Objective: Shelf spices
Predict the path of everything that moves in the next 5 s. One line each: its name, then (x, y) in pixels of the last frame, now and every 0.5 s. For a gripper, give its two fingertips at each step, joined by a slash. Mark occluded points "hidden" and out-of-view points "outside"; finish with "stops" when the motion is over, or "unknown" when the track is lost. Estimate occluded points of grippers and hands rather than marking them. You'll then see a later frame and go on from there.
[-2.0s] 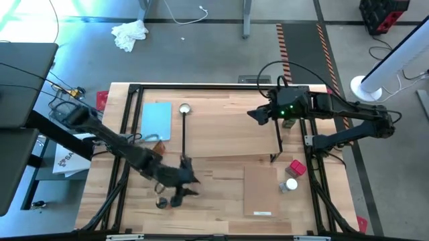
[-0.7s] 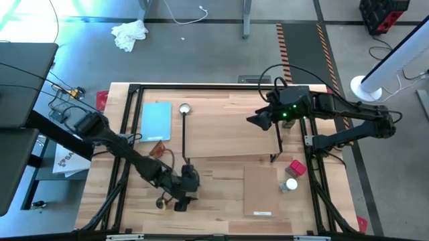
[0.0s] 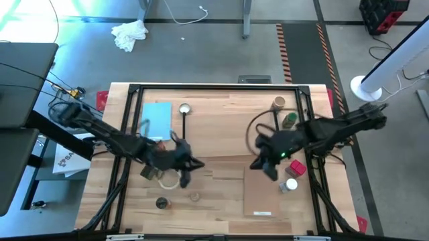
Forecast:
wooden shelf with black frame: (232, 136) (229, 135) (230, 124) (230, 112) (228, 105) stops
robot's left gripper: (205, 166)/(205, 166) (212, 169)/(212, 169) (210, 155)/(210, 155) (211, 141)/(211, 141) (210, 136)/(210, 136) (193, 128)/(193, 128) (153, 128)/(153, 128) (144, 141)/(144, 141) (151, 167)/(151, 167) (166, 180)/(166, 180) (173, 177)/(173, 177)
robot's right gripper: (250, 168)/(250, 167) (251, 166)/(251, 166) (251, 150)/(251, 150) (250, 134)/(250, 134) (242, 126)/(242, 126) (245, 135)/(245, 135) (241, 135)/(241, 135) (235, 141)/(235, 141) (230, 151)/(230, 151) stops

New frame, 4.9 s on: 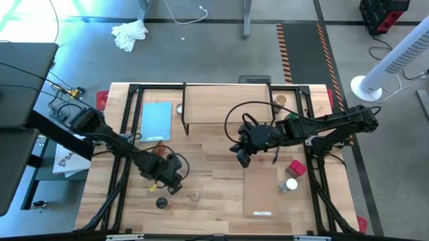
small clear spice jar: (194, 197) (194, 197) (194, 197) (194, 197) (194, 197) (193, 197) (192, 196) (184, 194) (173, 192) stops
robot's left gripper: (172, 178)/(172, 178) (188, 169)/(188, 169) (211, 157)/(211, 157) (176, 173)/(176, 173) (171, 153)/(171, 153) (157, 137)/(157, 137) (159, 139)/(159, 139) (160, 138)/(160, 138) (160, 137)/(160, 137) (144, 211)/(144, 211) (157, 231)/(157, 231)
robot's right gripper: (230, 149)/(230, 149) (230, 150)/(230, 150) (230, 152)/(230, 152) (239, 173)/(239, 173) (216, 192)/(216, 192) (204, 197)/(204, 197) (197, 198)/(197, 198) (185, 189)/(185, 189) (183, 191)/(183, 191) (201, 184)/(201, 184) (211, 170)/(211, 170)

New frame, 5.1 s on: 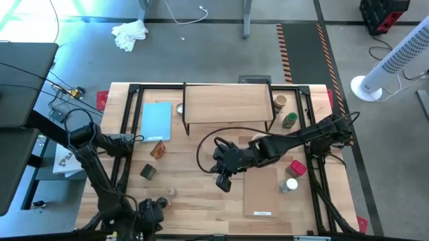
white-lidded spice jar: (289, 185) (289, 185) (289, 185) (289, 185) (289, 185) (290, 190) (295, 201) (295, 201) (295, 201) (295, 201) (286, 204)
brown notebook: (261, 191) (261, 191) (261, 191) (261, 191) (261, 191) (261, 191) (251, 181) (248, 178) stops
robot's left gripper: (161, 229)/(161, 229) (162, 212)/(162, 212) (167, 204)/(167, 204) (163, 187)/(163, 187) (163, 181)/(163, 181) (165, 161)/(165, 161) (165, 160)/(165, 160) (165, 159)/(165, 159) (166, 156)/(166, 156) stops
robot's right gripper: (211, 170)/(211, 170) (212, 172)/(212, 172) (214, 171)/(214, 171) (224, 168)/(224, 168) (255, 180)/(255, 180) (264, 191)/(264, 191) (250, 175)/(250, 175) (222, 147)/(222, 147) (282, 178)/(282, 178) (307, 197)/(307, 197) (304, 203)/(304, 203)

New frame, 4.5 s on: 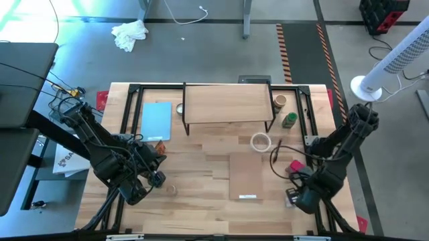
white-lidded spice jar: (295, 201) (286, 204) (277, 206) (264, 211) (256, 214) (255, 215) (249, 218) (239, 223) (239, 223) (224, 215) (203, 208)
robot's left gripper: (166, 156)/(166, 156) (166, 156)/(166, 156) (166, 156)/(166, 156) (165, 157)/(165, 157) (164, 159)/(164, 159) (163, 161)/(163, 161) (162, 163)/(162, 163) (161, 167)/(161, 167) (159, 172)/(159, 172) stops
robot's right gripper: (307, 197)/(307, 197) (304, 203)/(304, 203) (287, 200)/(287, 200) (269, 207)/(269, 207) (256, 205)/(256, 205) (267, 218)/(267, 218) (253, 216)/(253, 216) (251, 211)/(251, 211) (248, 234)/(248, 234) (229, 218)/(229, 218) (205, 194)/(205, 194)

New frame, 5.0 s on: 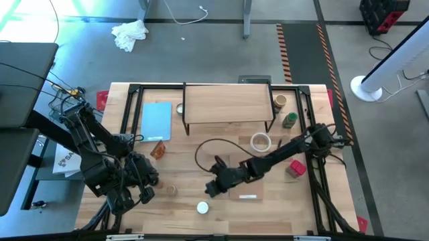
small clear spice jar: (171, 191) (171, 191) (171, 191) (171, 191) (165, 188) (160, 184) (160, 184) (160, 184) (160, 184) (160, 184) hidden
white-lidded spice jar: (203, 208) (203, 208) (203, 208) (203, 208) (183, 192) (165, 177) stops
robot's left gripper: (158, 174)/(158, 174) (154, 181)/(154, 181) (152, 201)/(152, 201) (142, 224)/(142, 224) (140, 229)/(140, 229) (140, 227)/(140, 227) (139, 227)/(139, 227) (151, 200)/(151, 200) (154, 194)/(154, 194) (170, 184)/(170, 184) (180, 184)/(180, 184)
robot's right gripper: (205, 194)/(205, 194) (218, 218)/(218, 218) (211, 211)/(211, 211) (210, 212)/(210, 212) (193, 201)/(193, 201) (168, 187)/(168, 187) (182, 189)/(182, 189) (244, 167)/(244, 167) (293, 164)/(293, 164) (295, 168)/(298, 165) (295, 165)/(302, 157)

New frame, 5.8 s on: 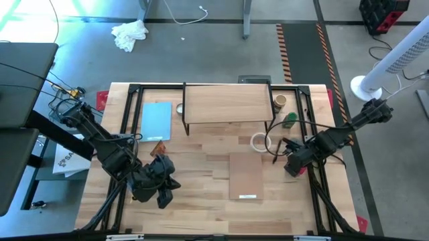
pink-lidded spice tin: (296, 169) (296, 169) (296, 169) (296, 169) (292, 174) (273, 178) (214, 163) (199, 163) (189, 166) (180, 168) (180, 168)
robot's left gripper: (180, 185)/(180, 185) (181, 185)/(181, 185) (180, 186)/(180, 186) (179, 188)/(179, 188) (180, 188)/(180, 188) (179, 173)/(179, 173) (153, 134)/(153, 134) (144, 146)/(144, 146) (140, 149)/(140, 149) (141, 149)/(141, 149) (146, 151)/(146, 151)
robot's right gripper: (290, 168)/(297, 160) (294, 164)/(301, 156) (290, 166)/(298, 158) (291, 168)/(298, 160) (287, 176)/(294, 167) (268, 180)/(273, 175) (208, 164)/(212, 157) (187, 163)/(192, 158) (180, 167)/(187, 159) (185, 162)/(193, 153) (234, 146)/(246, 138)

